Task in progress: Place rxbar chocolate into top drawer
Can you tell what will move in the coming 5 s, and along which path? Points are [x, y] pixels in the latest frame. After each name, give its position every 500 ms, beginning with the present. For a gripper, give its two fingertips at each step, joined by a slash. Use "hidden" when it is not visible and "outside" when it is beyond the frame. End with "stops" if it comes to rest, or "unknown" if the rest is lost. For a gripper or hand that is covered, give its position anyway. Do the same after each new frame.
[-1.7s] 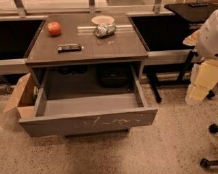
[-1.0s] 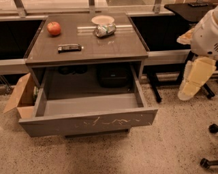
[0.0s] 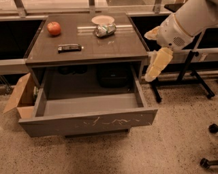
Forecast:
robot gripper: [147, 79]/[145, 36] [144, 76]/[141, 34] [138, 72]/[134, 31] [131, 68]/[127, 28] [125, 63]/[119, 25] [115, 57]/[113, 23] [108, 54]/[108, 22] [100, 53]/[103, 21] [89, 50]/[95, 19] [80, 47]/[88, 18] [72, 48]/[82, 20]

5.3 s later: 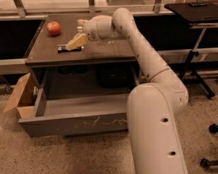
dark chocolate RXBAR: [69, 48] [69, 48] [69, 48] [69, 48] [69, 48] [69, 48] [69, 48] [69, 48] [69, 48] [68, 45] [65, 44]
robot gripper: [67, 48]/[78, 21] [64, 50]/[76, 25] [63, 51]/[75, 27] [62, 51]/[75, 29] [61, 52]/[76, 32] [61, 53]/[76, 34] [61, 54]/[76, 36] [61, 54]/[75, 38] [62, 50]/[74, 39] [64, 46]/[68, 40] [61, 45]/[65, 39]

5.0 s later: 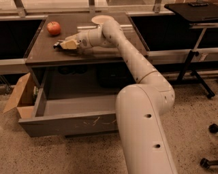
dark chocolate RXBAR: [65, 44] [64, 41] [60, 42] [54, 54] [51, 60] [49, 69] [49, 82] [53, 89] [57, 96] [61, 97] [65, 98]
robot gripper: [61, 45]/[65, 39] [60, 41]/[64, 36] [56, 43]/[59, 37] [50, 56]/[53, 48] [46, 61]/[50, 53] [45, 71]/[48, 62] [45, 84]/[48, 75] [50, 91]/[52, 82] [54, 98]/[56, 90] [58, 98]/[60, 91] [61, 99]/[64, 93]

